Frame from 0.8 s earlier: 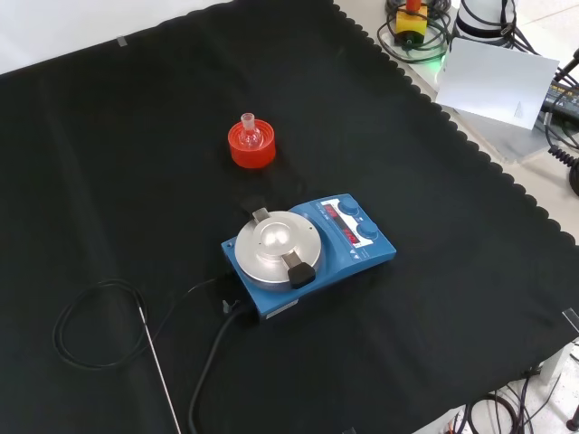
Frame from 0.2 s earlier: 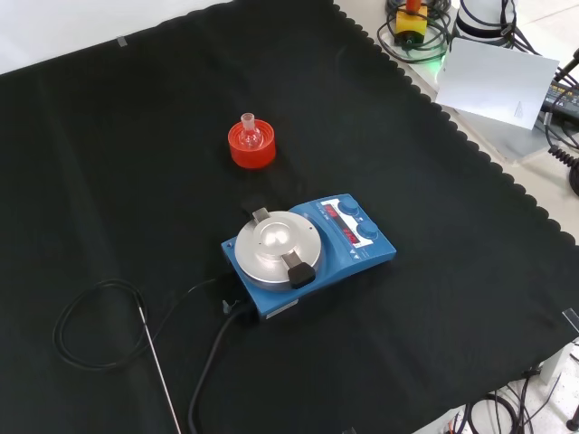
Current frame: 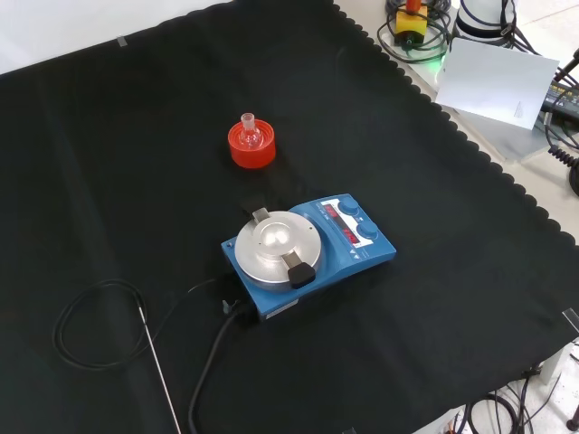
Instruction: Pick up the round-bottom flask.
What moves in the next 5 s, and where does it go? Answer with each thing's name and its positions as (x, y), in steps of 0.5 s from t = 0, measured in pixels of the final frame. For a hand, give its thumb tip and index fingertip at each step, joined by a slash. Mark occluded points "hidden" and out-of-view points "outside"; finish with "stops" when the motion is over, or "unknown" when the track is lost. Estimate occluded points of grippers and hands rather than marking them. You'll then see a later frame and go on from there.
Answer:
white robot hand: outside outside outside (261, 71)/(216, 61) (260, 78)/(215, 67) (264, 100)/(217, 89) (270, 124)/(224, 115) (266, 125)/(225, 117) (262, 127)/(227, 120) stops

